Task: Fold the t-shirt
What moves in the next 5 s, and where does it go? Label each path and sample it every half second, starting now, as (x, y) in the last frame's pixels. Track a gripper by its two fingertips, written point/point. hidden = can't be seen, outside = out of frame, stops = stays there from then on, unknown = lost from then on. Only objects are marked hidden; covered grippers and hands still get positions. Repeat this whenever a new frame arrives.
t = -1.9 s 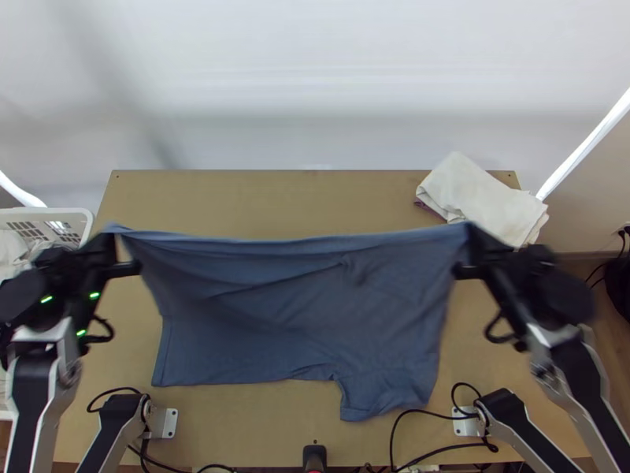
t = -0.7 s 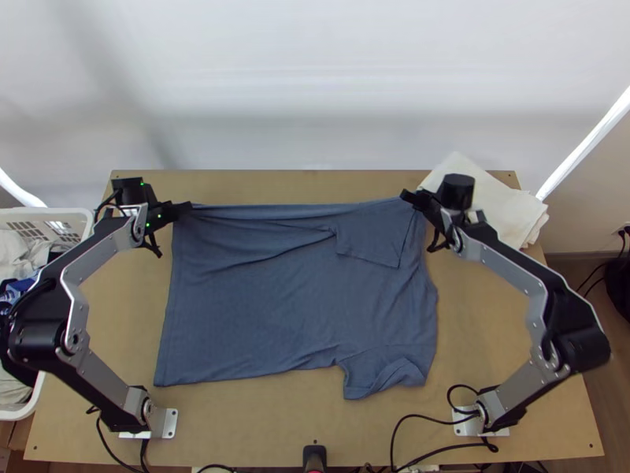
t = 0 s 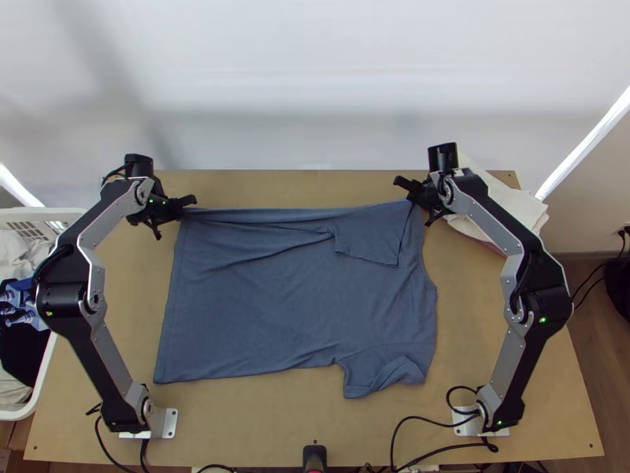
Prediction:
blue t-shirt: (298, 292) (298, 295) (299, 302) (299, 308) stops
robot's left gripper: (164, 220)/(194, 209) (148, 225)/(178, 212) (153, 261)/(183, 249) (168, 274)/(168, 274) (148, 281)/(148, 281) (145, 280)/(145, 280) (145, 284)/(145, 284) (143, 302)/(143, 302) (138, 365)/(138, 365) (151, 377)/(151, 377) (157, 371)/(157, 371)
robot's right gripper: (398, 186)/(427, 201) (415, 207)/(422, 210) (405, 226)/(437, 239) (426, 249)/(426, 249) (431, 312)/(431, 312) (429, 352)/(429, 352) (433, 347)/(433, 347) (429, 349)/(429, 349) (424, 351)/(424, 351) stops

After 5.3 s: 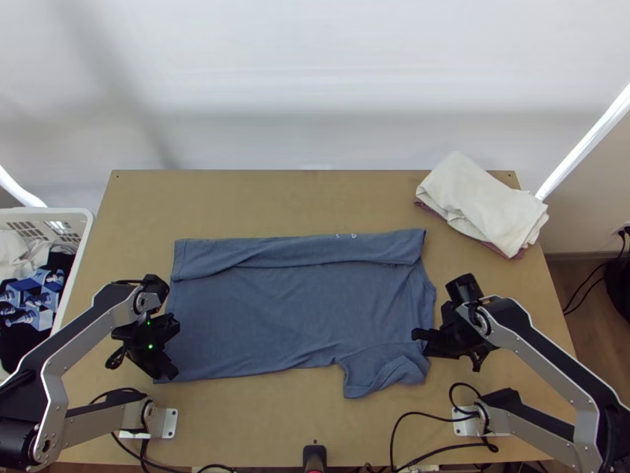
blue t-shirt: (299, 308) (301, 307) (306, 298) (303, 280) (300, 265) (300, 265) (300, 265) (301, 265) (303, 265) (273, 266) (221, 266)
robot's left gripper: (157, 374)/(157, 374) (158, 362)/(158, 362) (145, 303)/(176, 316) (141, 267)/(174, 273) (144, 242)/(177, 245) (160, 242)/(160, 242) (151, 248)/(151, 248) (167, 268)/(167, 268) (192, 263)/(192, 263) (171, 263)/(171, 263) (114, 258)/(114, 258)
robot's right gripper: (424, 352)/(424, 352) (436, 349)/(436, 349) (434, 320)/(434, 320) (436, 274)/(436, 274) (429, 240)/(429, 240) (427, 226)/(427, 226) (450, 196)/(450, 196) (446, 183)/(446, 183) (445, 179)/(445, 179) (447, 179)/(447, 179) (445, 186)/(445, 186)

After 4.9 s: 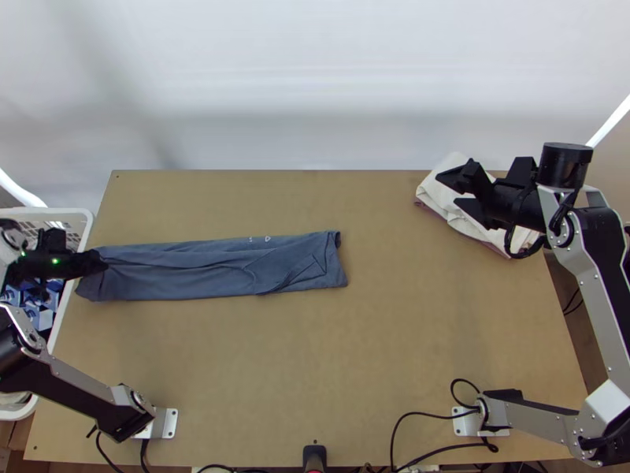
blue t-shirt: (214, 268) (252, 258) (273, 259) (277, 261) (282, 263) (285, 264) (285, 264) (285, 264) (279, 262) (308, 229) (399, 142)
robot's left gripper: (108, 264)/(108, 264) (197, 235)/(197, 235) (266, 233)/(266, 233) (312, 243)/(312, 243) (314, 197)/(314, 197) (213, 144)/(213, 144) (175, 154)/(175, 154) (165, 160)/(165, 160) (151, 158)/(151, 158) stops
robot's right gripper: (445, 185)/(445, 185) (444, 188)/(444, 188) (447, 187)/(447, 187) (444, 187)/(444, 187) (381, 227)/(381, 227) (347, 254)/(347, 254) (338, 251)/(338, 251) (332, 252)/(332, 252) (300, 257)/(300, 257) (314, 215)/(314, 215) (415, 109)/(415, 109)

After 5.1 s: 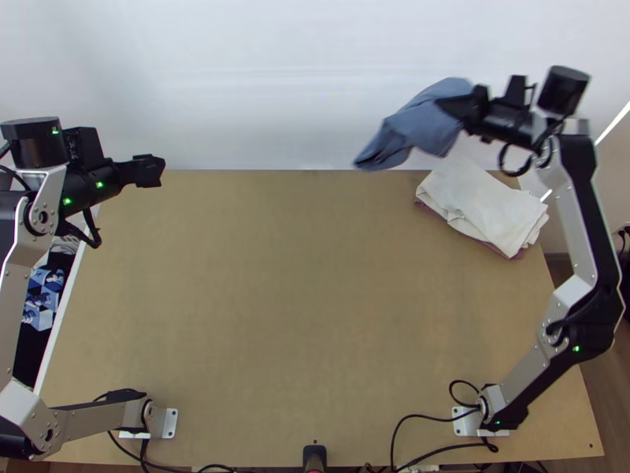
blue t-shirt: (417, 124) (459, 115) (462, 137) (467, 172) (476, 202) stops
robot's left gripper: (147, 161)/(147, 161) (147, 161)/(147, 161) (147, 161)/(147, 161) (149, 160)/(149, 160) (149, 160)/(149, 160) (148, 160)/(148, 160) (133, 160)/(133, 160) (131, 158)/(131, 158) (109, 135)/(109, 135) (10, 179)/(10, 179) (51, 271)/(51, 271)
robot's right gripper: (436, 98)/(436, 98) (479, 86)/(479, 86) (483, 110)/(483, 110) (494, 160)/(494, 160) (538, 195)/(538, 195) (552, 167)/(552, 167) (505, 201)/(505, 201) (526, 192)/(526, 192) (585, 122)/(585, 122) (604, 172)/(604, 172) (502, 264)/(502, 264)

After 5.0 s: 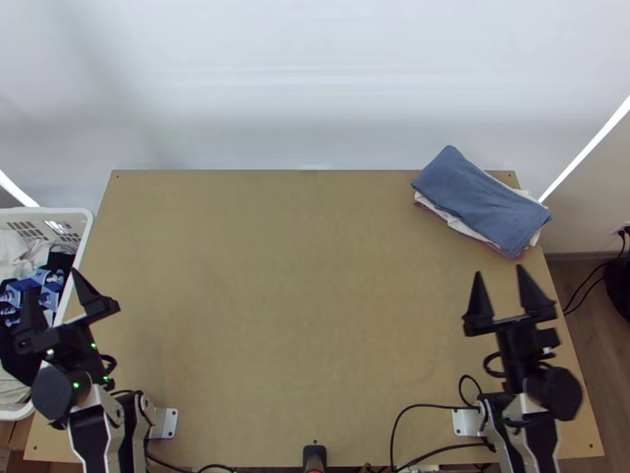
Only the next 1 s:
robot's left gripper: (51, 271)/(51, 271) (86, 289)/(86, 289) (89, 292)/(89, 292)
robot's right gripper: (502, 264)/(502, 264) (471, 283)/(471, 283) (473, 282)/(473, 282)

